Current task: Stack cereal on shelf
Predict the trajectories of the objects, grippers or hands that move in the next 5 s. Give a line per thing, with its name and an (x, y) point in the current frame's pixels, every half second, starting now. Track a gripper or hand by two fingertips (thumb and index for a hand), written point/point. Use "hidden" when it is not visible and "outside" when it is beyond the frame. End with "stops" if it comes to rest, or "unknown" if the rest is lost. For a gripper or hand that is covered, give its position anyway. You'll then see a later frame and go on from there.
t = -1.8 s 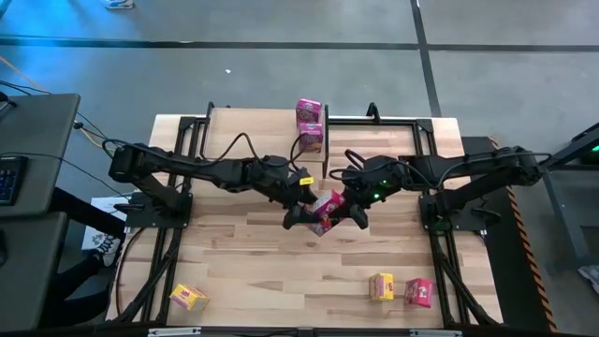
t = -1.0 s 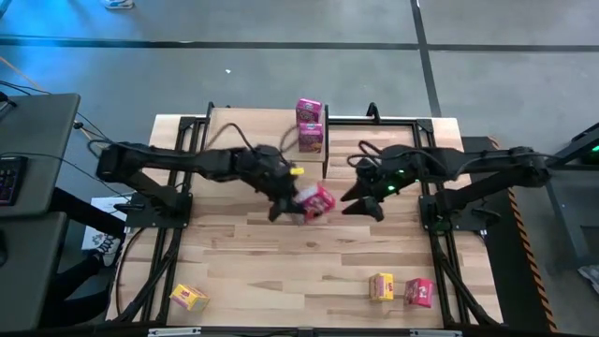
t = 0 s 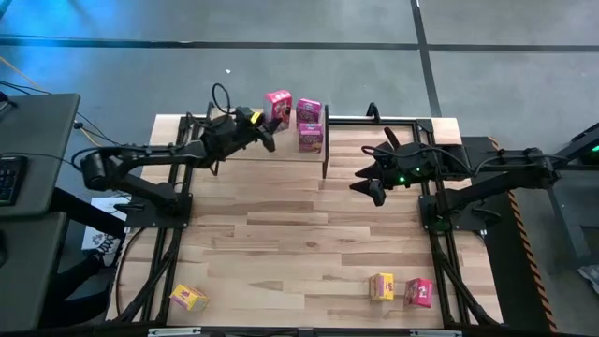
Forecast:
robot's left gripper: (275, 113)/(281, 117) (275, 115)/(282, 119) (275, 117)/(283, 121) (273, 118)/(284, 126) (263, 118)/(275, 126) (259, 129)/(270, 136) (273, 138)/(273, 138) (276, 131)/(276, 131) (273, 127)/(273, 127) (267, 148)/(267, 148) (257, 174)/(257, 174)
robot's right gripper: (350, 186)/(355, 176) (349, 183)/(355, 173) (349, 184)/(355, 173) (349, 184)/(355, 174) (349, 184)/(355, 174) (349, 182)/(356, 172) (349, 179)/(356, 169) (349, 178)/(356, 168) (349, 179)/(356, 169) (362, 188)/(368, 178) (365, 195)/(370, 184)

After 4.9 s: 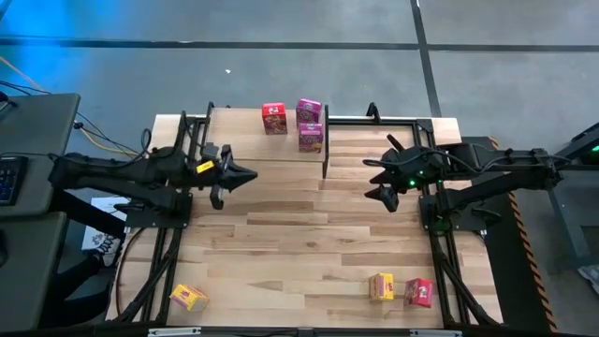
yellow cereal box: (189, 298) (189, 298) (189, 298) (189, 298) (189, 298) (189, 298) (189, 298) (190, 298) (187, 292) (197, 218) (220, 130)
robot's left gripper: (257, 174)/(257, 174) (257, 178)/(256, 183) (258, 178)/(253, 198) (236, 230)/(226, 253) (205, 280)/(190, 303) (194, 290)/(179, 313) (196, 289)/(182, 311) (197, 288)/(185, 310) (194, 291)/(188, 302) (213, 206)/(210, 216) (219, 122)/(221, 132)
robot's right gripper: (365, 195)/(370, 183) (365, 198)/(370, 189) (360, 193)/(367, 187) (359, 187)/(367, 182) stops

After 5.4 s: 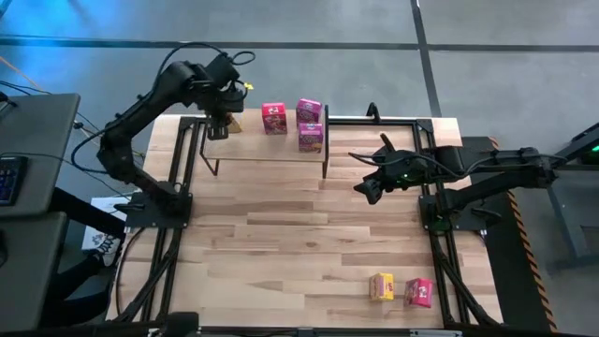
human hand: outside (180, 333)/(171, 323) (180, 331)/(170, 317) (167, 335)/(158, 324) outside outside outside outside outside outside outside
robot's left gripper: (228, 113)/(229, 121) (230, 112)/(230, 120) (231, 108)/(231, 120) (227, 102)/(228, 118) (215, 94)/(219, 111) (216, 95)/(224, 106) (233, 133)/(233, 142) (241, 143)/(238, 152) stops
robot's right gripper: (354, 188)/(363, 180) (352, 189)/(361, 182) (352, 190)/(361, 182) (353, 190)/(361, 182) (353, 190)/(361, 182) (358, 195)/(365, 187) (359, 199)/(367, 193) (385, 258)/(398, 255) (378, 284)/(394, 283) stops

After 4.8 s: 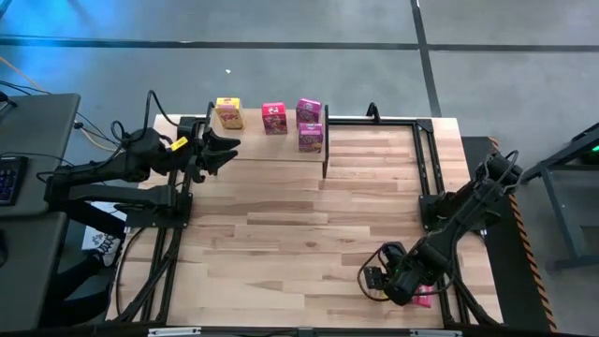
yellow cereal box: (381, 286) (382, 286) (355, 279) (328, 272) (325, 271) (323, 267) (315, 263) (291, 229) (259, 176) (236, 142) (231, 139)
robot's left gripper: (240, 142)/(237, 151) (242, 143)/(240, 152) (272, 184)/(269, 195) (308, 237)/(305, 251) (323, 255)/(321, 267) (319, 264)/(316, 274) (317, 264)/(315, 270) (290, 224)/(289, 231) (248, 160)/(251, 165) (229, 143)/(235, 146) (227, 142)/(234, 145)
robot's right gripper: (375, 284)/(391, 284) (381, 284)/(389, 283) (368, 280)/(372, 278) (333, 262)/(335, 260) (330, 263)/(331, 260) (327, 260)/(328, 257) (331, 263)/(333, 256) (360, 243)/(365, 234) (359, 237)/(364, 228) (357, 232)/(363, 224) (356, 230)/(363, 222)

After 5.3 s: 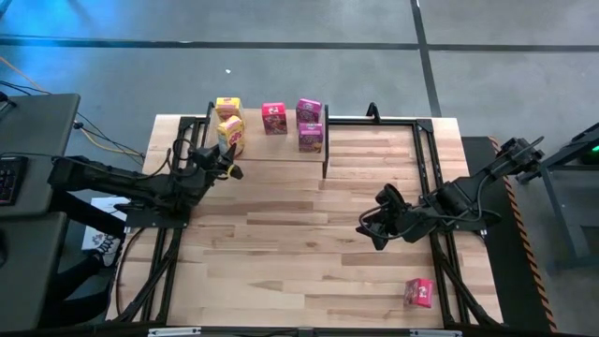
robot's left gripper: (228, 141)/(235, 144) (226, 140)/(240, 146) (221, 134)/(235, 141) (214, 126)/(230, 133) (206, 112)/(223, 120) (234, 135)/(237, 140) (244, 184)/(244, 184) (231, 171)/(231, 171) (242, 174)/(242, 174) (237, 163)/(237, 163) (233, 160)/(233, 160)

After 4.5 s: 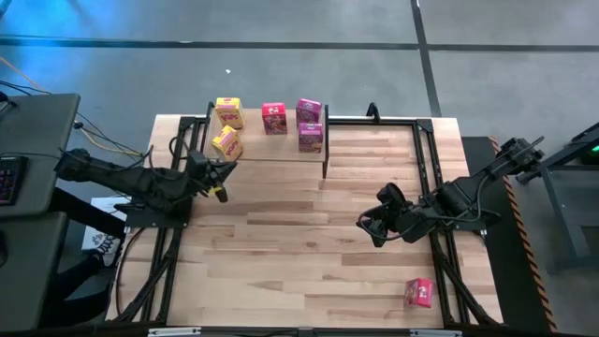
robot's left gripper: (237, 163)/(237, 163) (233, 160)/(233, 160) (232, 163)/(232, 163) (230, 160)/(230, 160) (227, 155)/(227, 155) (224, 150)/(224, 150) (229, 153)/(229, 153) (227, 149)/(227, 149) (230, 151)/(230, 151) (232, 148)/(232, 148) (235, 147)/(235, 147)

